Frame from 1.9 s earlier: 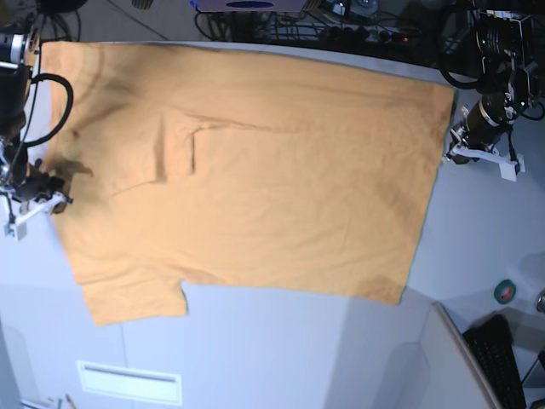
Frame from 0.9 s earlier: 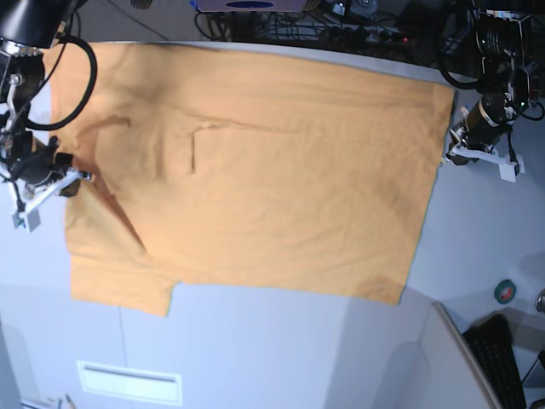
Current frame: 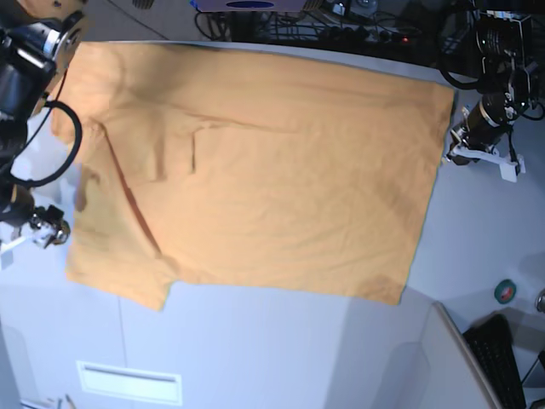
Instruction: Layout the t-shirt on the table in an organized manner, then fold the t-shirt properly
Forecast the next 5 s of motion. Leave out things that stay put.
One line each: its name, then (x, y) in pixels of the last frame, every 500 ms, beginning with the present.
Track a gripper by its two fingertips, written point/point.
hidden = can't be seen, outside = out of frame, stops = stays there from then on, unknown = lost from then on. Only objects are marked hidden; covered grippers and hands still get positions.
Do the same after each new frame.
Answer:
orange t-shirt: (243, 170) (243, 170) (243, 170) (243, 170) (243, 170) (243, 170) (242, 169) (241, 163) (239, 155) stops
robot's left gripper: (455, 164)/(455, 165) (455, 164)/(455, 164) (455, 164)/(455, 165) (463, 230)/(443, 253) (429, 240)/(403, 255) (415, 239)/(407, 243) (406, 241)/(404, 242) (412, 226)/(410, 226) (416, 181)/(415, 181) (436, 168)/(403, 182) (450, 218)/(422, 235)
robot's right gripper: (61, 241)/(44, 229) (91, 234)/(76, 221) (90, 228)/(88, 227) (87, 229)/(87, 228) (87, 228)/(87, 227) (86, 227)/(86, 226) (81, 227)/(81, 226) stops

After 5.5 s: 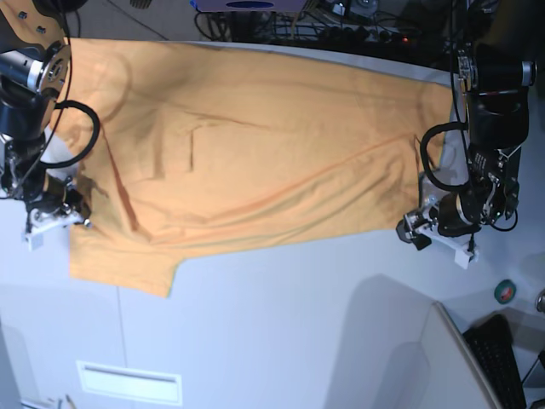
orange t-shirt: (238, 153) (238, 153) (238, 153) (237, 161) (237, 166) (238, 167) (238, 169) (238, 166) (236, 156) (234, 144) (235, 135)
robot's left gripper: (428, 222)/(400, 237) (411, 222)/(397, 230) (409, 231)/(408, 232) (415, 277)/(414, 277) (417, 288)/(415, 288) (400, 288)/(398, 288) (400, 310)/(399, 310) (399, 291)/(398, 291) (418, 254)/(416, 254) (414, 249)/(413, 249) (418, 224)/(417, 224)
robot's right gripper: (81, 225)/(80, 224) (81, 225)/(80, 224) (80, 226)/(80, 226) (71, 262)/(71, 262) (69, 288)/(69, 287) (78, 263)/(78, 263) (74, 272)/(74, 272) (75, 257)/(75, 257) (57, 253)/(57, 253) (50, 233)/(50, 233) (45, 209)/(45, 208)

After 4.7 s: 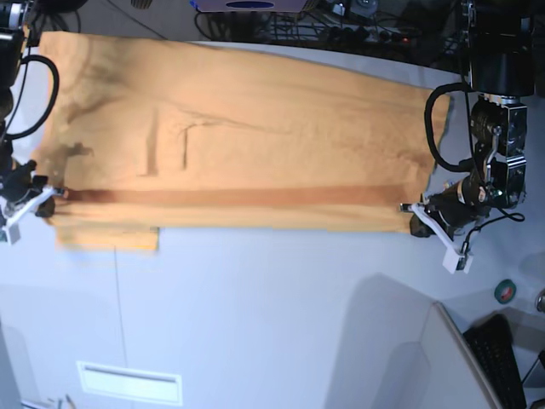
orange t-shirt: (233, 139) (237, 132) (241, 124) (244, 121) (246, 119) stops
robot's left gripper: (415, 233)/(414, 233) (426, 219)/(425, 218) (433, 194)/(432, 194) (437, 194)/(436, 194) (440, 162)/(439, 162) (441, 162)/(440, 162) (482, 194)/(450, 198) (425, 175)/(425, 175) (433, 180)/(433, 180) (439, 190)/(439, 190) (436, 185)/(436, 185)
robot's right gripper: (46, 221)/(46, 221) (48, 193)/(47, 193) (53, 159)/(53, 159) (65, 137)/(65, 138) (70, 120)/(70, 120) (70, 124)/(69, 125) (61, 144)/(48, 146) (75, 124)/(74, 124) (57, 126)/(57, 126) (79, 192)/(51, 190) (67, 187)/(49, 188)

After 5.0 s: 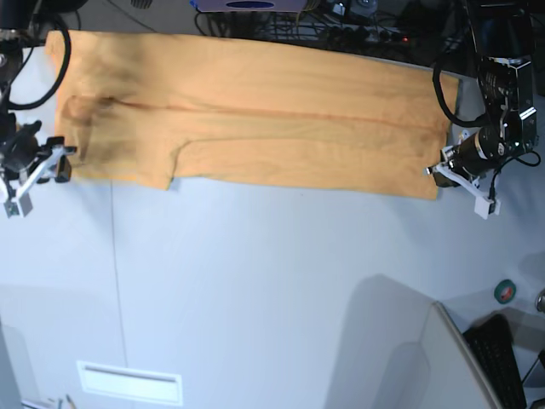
orange t-shirt: (247, 117) (247, 117) (249, 110) (243, 130) (233, 160) (231, 160) (231, 160) (230, 161) (255, 162) (228, 161) (211, 159)
robot's left gripper: (436, 185)/(436, 185) (436, 186)/(436, 186) (436, 188)/(436, 188) (407, 177)/(407, 177) (393, 209)/(393, 209) (456, 207)/(445, 208) (431, 191)/(400, 194) (405, 191)/(402, 191) (440, 195)/(437, 195) (349, 192)/(346, 192) (271, 183)/(267, 182)
robot's right gripper: (67, 187)/(49, 188) (130, 137)/(129, 137) (136, 121)/(135, 122) (92, 142)/(91, 142) (75, 192)/(74, 192) (73, 208)/(72, 208) (79, 203)/(78, 203) (79, 196)/(79, 196) stops

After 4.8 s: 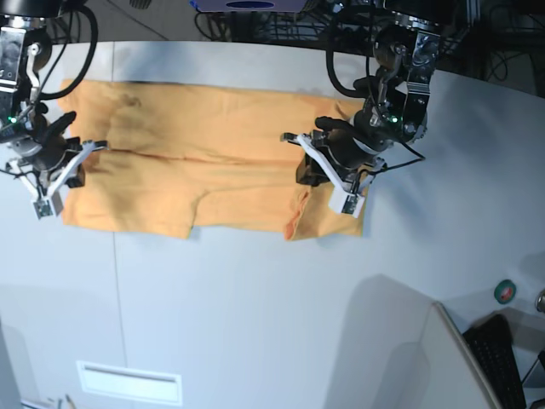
robot's left gripper: (302, 183)/(299, 182) (259, 179)/(255, 178) (241, 187)/(238, 186) (237, 187)/(233, 185) (239, 177)/(236, 175) (239, 177)/(236, 176) (217, 186)/(183, 166) (261, 179)/(260, 179) (409, 175)/(409, 175) (390, 173)/(390, 173) (378, 173)/(378, 173)
robot's right gripper: (80, 190)/(79, 190) (79, 194)/(79, 194) (79, 195)/(78, 195) (79, 195)/(78, 195) (79, 195)/(78, 195) (79, 195)/(78, 195) (79, 195)/(78, 195) (63, 210)/(63, 209) (61, 173)/(34, 161) (57, 189)/(25, 182) (74, 174)/(47, 163)

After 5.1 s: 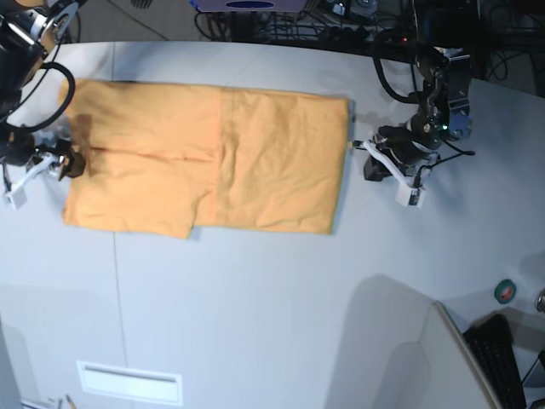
orange t-shirt: (203, 158) (202, 158) (202, 158) (201, 158) (208, 162) (216, 165) (223, 169) stops
robot's left gripper: (366, 176)/(365, 176) (346, 184)/(346, 184) (342, 188)/(341, 188) (342, 189)/(341, 189) (301, 189)/(301, 188) (282, 195)/(281, 195) (282, 194)/(282, 194) (294, 189)/(294, 189) (420, 172)/(420, 172) (427, 167)/(426, 167) (427, 167)/(427, 167)
robot's right gripper: (80, 173)/(53, 162) (98, 164)/(69, 155) (113, 169)/(84, 160) (103, 170)/(101, 170) (102, 192)/(99, 193) (159, 204)/(156, 205) (233, 196)/(229, 197) (256, 186)/(233, 191) (272, 206)/(225, 229) (128, 228)/(128, 228) (199, 172)/(199, 172)

